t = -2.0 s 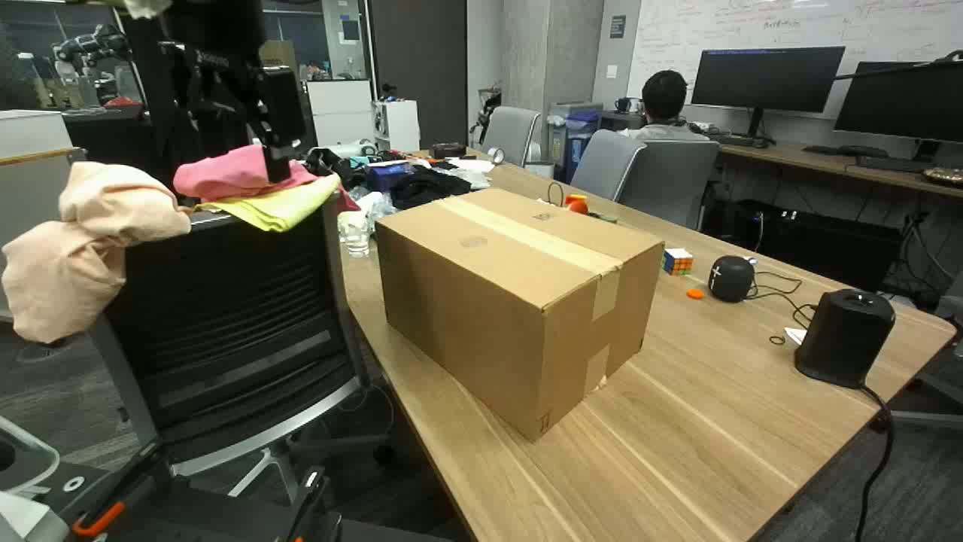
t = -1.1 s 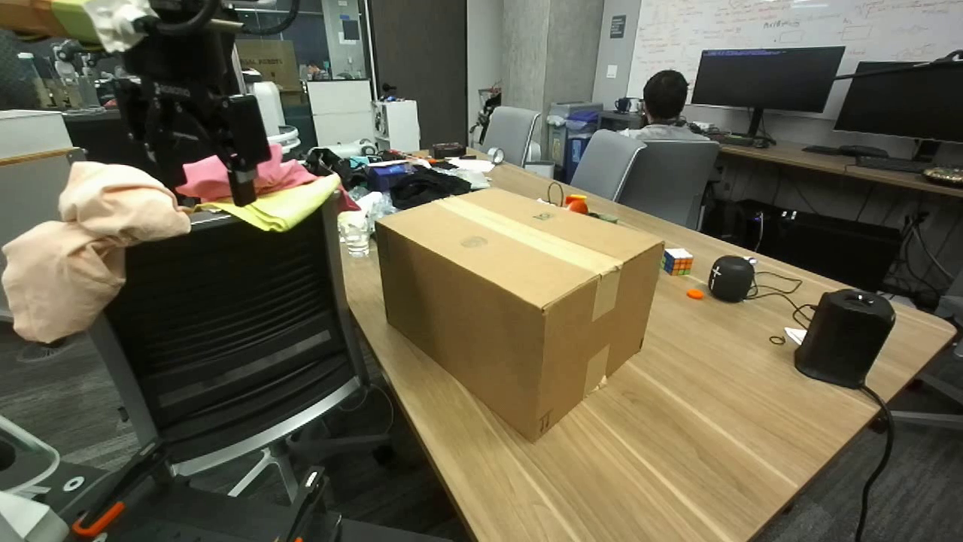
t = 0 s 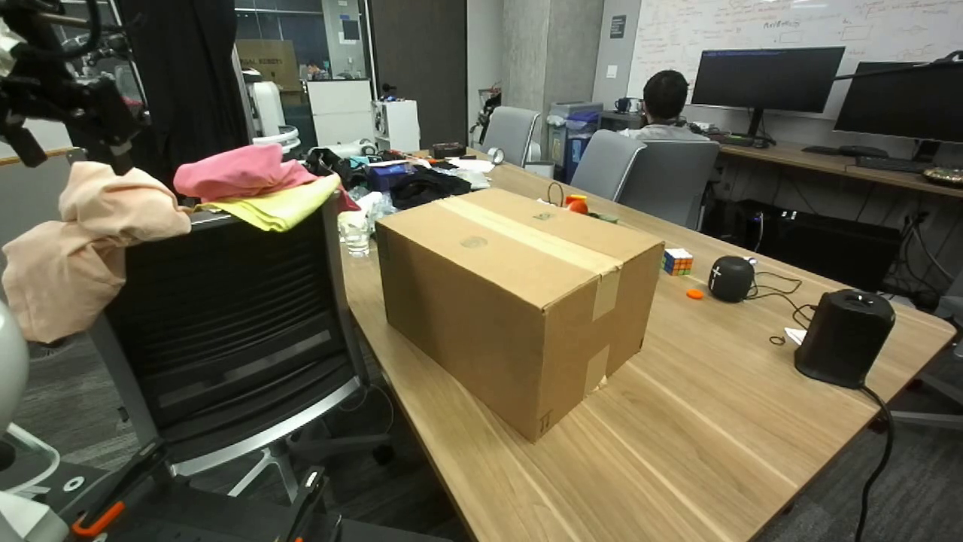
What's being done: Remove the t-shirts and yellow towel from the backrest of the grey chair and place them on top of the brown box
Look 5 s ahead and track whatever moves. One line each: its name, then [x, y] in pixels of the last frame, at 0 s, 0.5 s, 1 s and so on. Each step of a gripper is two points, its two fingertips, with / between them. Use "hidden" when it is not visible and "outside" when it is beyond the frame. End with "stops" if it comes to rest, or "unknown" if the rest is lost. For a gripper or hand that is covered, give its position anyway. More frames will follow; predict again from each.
peach t-shirt: [87, 245] [87, 245] [88, 245] [90, 244] [93, 244] [94, 243] [105, 233] [134, 147] [176, 73] [309, 81] [418, 80]
gripper: [127, 171]/[47, 165] [92, 209]/[12, 213] [91, 208]/[19, 212] [115, 188]/[49, 195] [149, 197]/[100, 207] [145, 201]/[129, 204] [135, 160]/[128, 161] [126, 43]/[119, 42] outside outside [444, 3]/[439, 3]

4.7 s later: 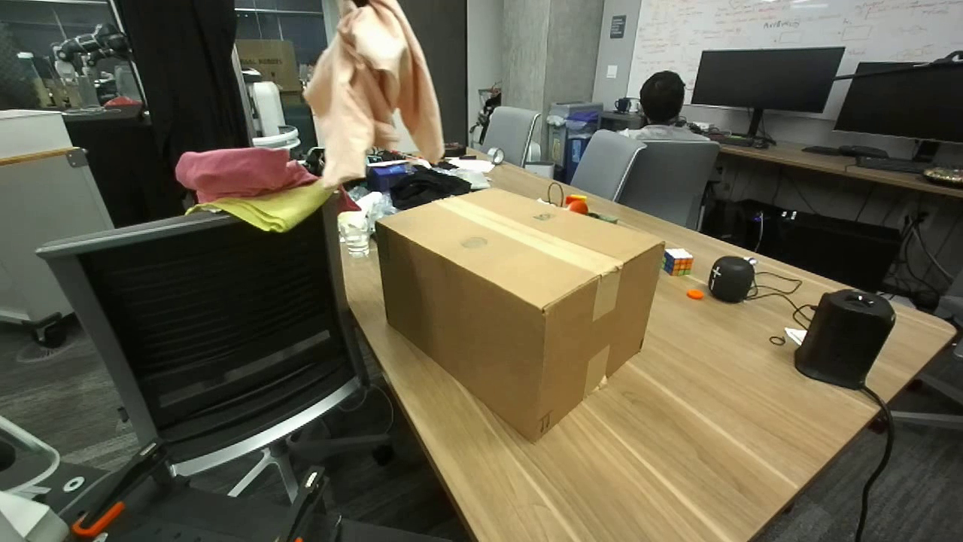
peach t-shirt: [372, 84] [458, 77] [507, 95] [500, 154] [493, 212] [491, 235] stops
gripper: [366, 6]/[361, 6] outside outside [494, 16]/[465, 19] [429, 86]/[392, 90] [332, 117]/[287, 119] [283, 102]/[229, 108] [216, 129]/[154, 133] [183, 150]/[121, 153] [178, 157]/[117, 157] [171, 153]/[113, 154]

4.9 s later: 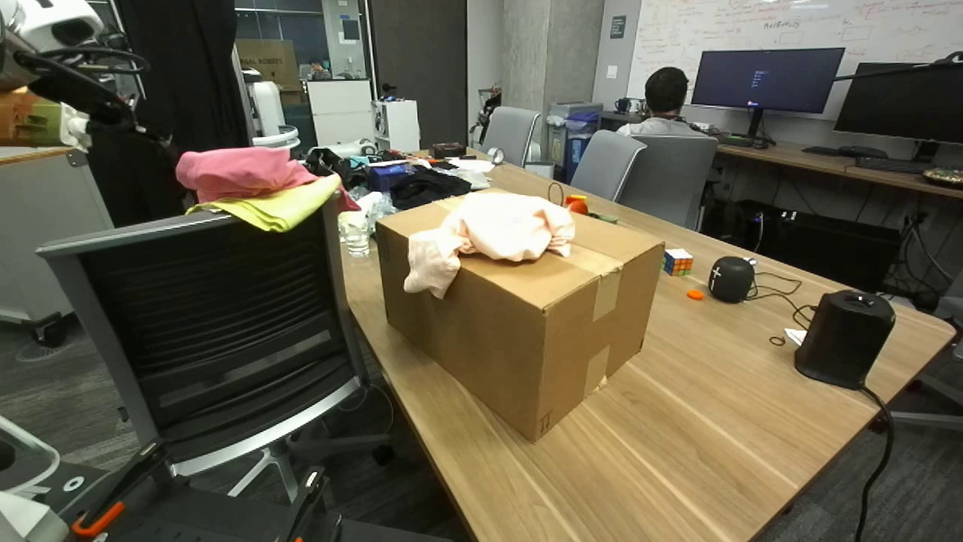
pink t-shirt: [253, 176] [253, 176] [253, 176] [253, 177] [256, 178] [260, 173] [250, 152] [241, 131] [248, 114] [274, 105] [343, 95]
gripper: [171, 152]/[112, 153] [190, 156]/[136, 160] [218, 150]/[169, 157] [232, 156]/[188, 164] [236, 166]/[210, 171] [231, 167]/[229, 167] [228, 119]/[227, 119] [224, 53]/[222, 53] [238, 14]/[236, 14] outside outside

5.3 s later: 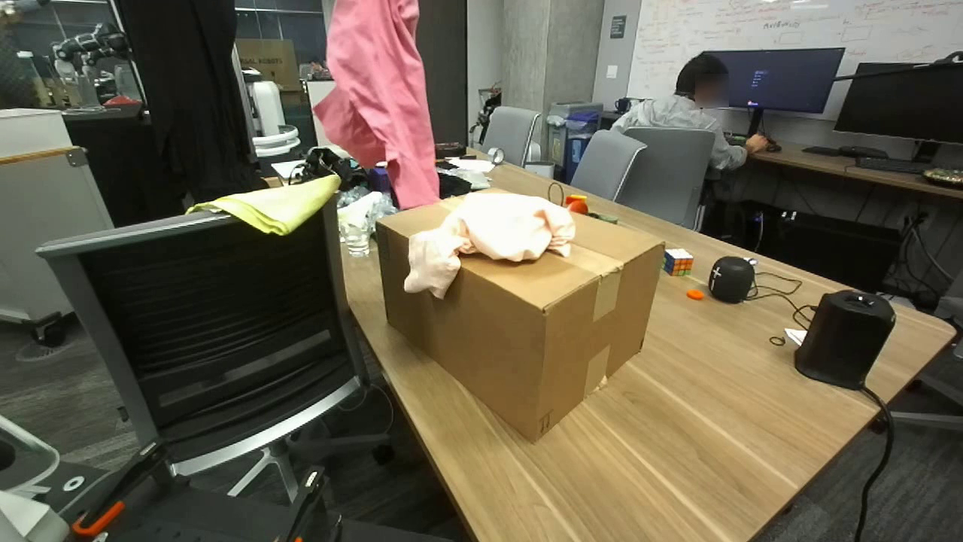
pink t-shirt: [382, 93] [462, 115] [513, 223] stops
gripper: outside outside outside/[537, 2] [512, 42]/[480, 62] [449, 56]/[408, 79] [363, 95]/[315, 117] [273, 148]/[216, 165] [241, 166]/[184, 180] [215, 179]/[158, 188] [188, 189]/[131, 195] [209, 184]/[158, 192]

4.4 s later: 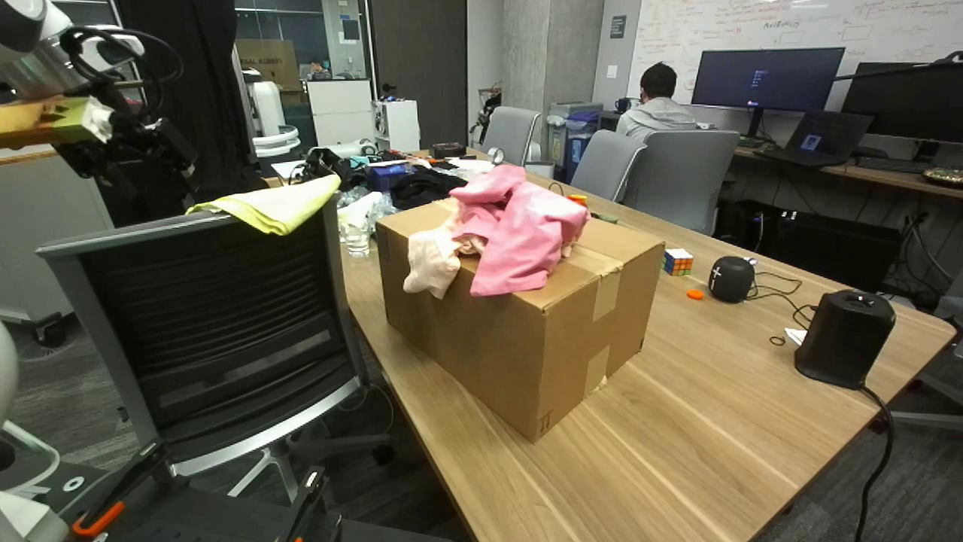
yellow towel: [274, 205] [274, 205] [274, 205] [274, 205] [280, 204] [286, 203] [294, 204] [299, 205] [286, 197] [263, 130] [303, 71]
gripper: [193, 188]/[136, 195] [197, 185]/[144, 192] [253, 185]/[210, 195] [261, 185]/[222, 196] [270, 186]/[233, 197] [282, 188]/[250, 197] [278, 191]/[267, 194] [272, 191]/[269, 192] [255, 176]/[253, 177] [256, 95]/[253, 95] [288, 15]/[286, 16]

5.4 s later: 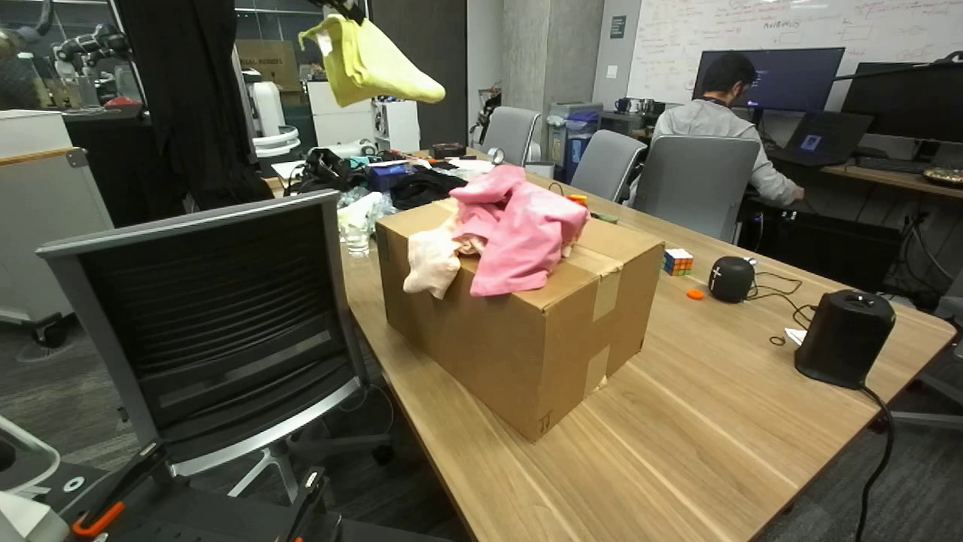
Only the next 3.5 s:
pink t-shirt: [518, 227] [518, 227] [518, 227] [518, 228] [519, 244] stops
yellow towel: [369, 65] [452, 79] [464, 77] [473, 82] [499, 194] [497, 206] stops
gripper: [362, 21]/[360, 22] [446, 31]/[444, 32] [447, 33]/[446, 35] [469, 22]/[468, 23] [492, 39]/[483, 50] [483, 69]/[457, 86] [470, 78]/[429, 93] [452, 88]/[388, 96]

